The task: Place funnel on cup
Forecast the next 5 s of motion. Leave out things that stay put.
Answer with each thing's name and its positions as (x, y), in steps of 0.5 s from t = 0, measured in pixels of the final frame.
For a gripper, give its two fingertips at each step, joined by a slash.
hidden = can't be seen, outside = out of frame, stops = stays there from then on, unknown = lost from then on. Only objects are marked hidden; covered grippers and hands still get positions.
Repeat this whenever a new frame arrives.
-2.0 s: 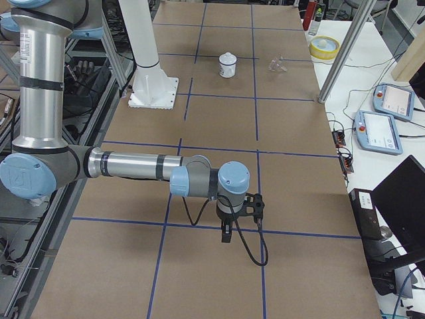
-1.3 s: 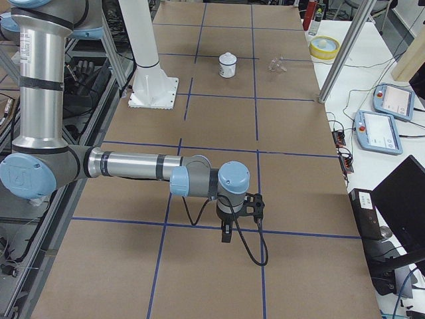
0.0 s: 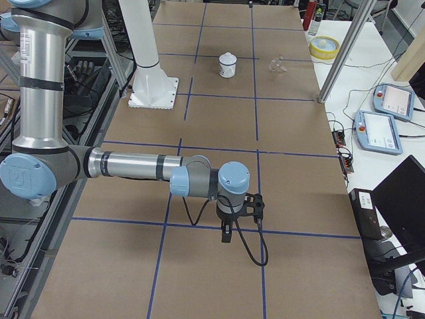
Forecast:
white lid with knob: (228, 58) (228, 58) (228, 58) (228, 58) (228, 58) (228, 58) (228, 58) (228, 58) (227, 56) (225, 49) (222, 47)
robot's left gripper: (248, 9)/(249, 12) (238, 35)/(241, 39) (230, 46)/(233, 53) (228, 52)/(231, 59) (228, 55)/(231, 61) (227, 54)/(230, 61) (227, 56)/(229, 61) (227, 56)/(229, 61) (226, 57)/(228, 60) (224, 49)/(226, 51) (217, 35)/(217, 38)

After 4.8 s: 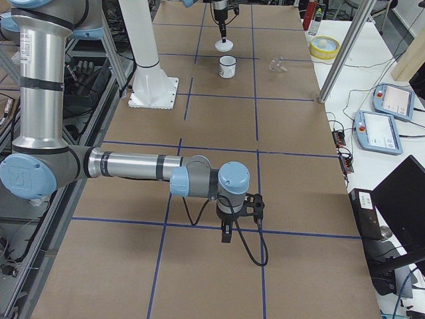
white lid with knob: (224, 45) (218, 50) (212, 54) (207, 58) stops
robot's left gripper: (221, 39)/(221, 42) (213, 40)/(212, 42) (208, 52)/(208, 55) (206, 57)/(206, 59) (206, 56)/(206, 59) (215, 45)/(217, 49) (236, 40)/(245, 39) (256, 53)/(267, 49) (269, 61)/(280, 55) (274, 64)/(283, 59) (282, 60)/(284, 59)

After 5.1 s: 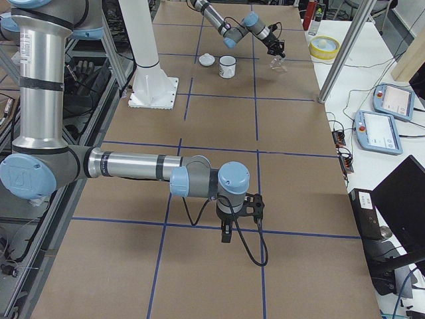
clear glass funnel: (278, 64) (284, 57) (277, 45) (258, 31) (245, 29) (236, 39) (227, 49) (222, 56) (225, 58) stops
robot's left gripper: (283, 59)/(284, 58) (289, 49)/(289, 49) (284, 36)/(285, 36) (263, 27)/(264, 26) (245, 30)/(245, 31) (235, 46)/(235, 46) (228, 59)/(228, 60) (226, 64)/(227, 64) (232, 63)/(232, 63) stops

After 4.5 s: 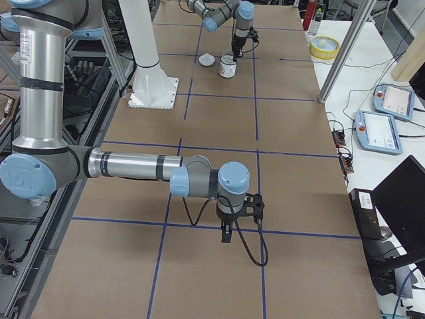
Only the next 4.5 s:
robot's left gripper: (233, 64)/(233, 65) (231, 66)/(231, 66) (230, 66)/(230, 67) (229, 59)/(232, 65) (237, 33)/(239, 39) (242, 5)/(239, 11) outside outside stops

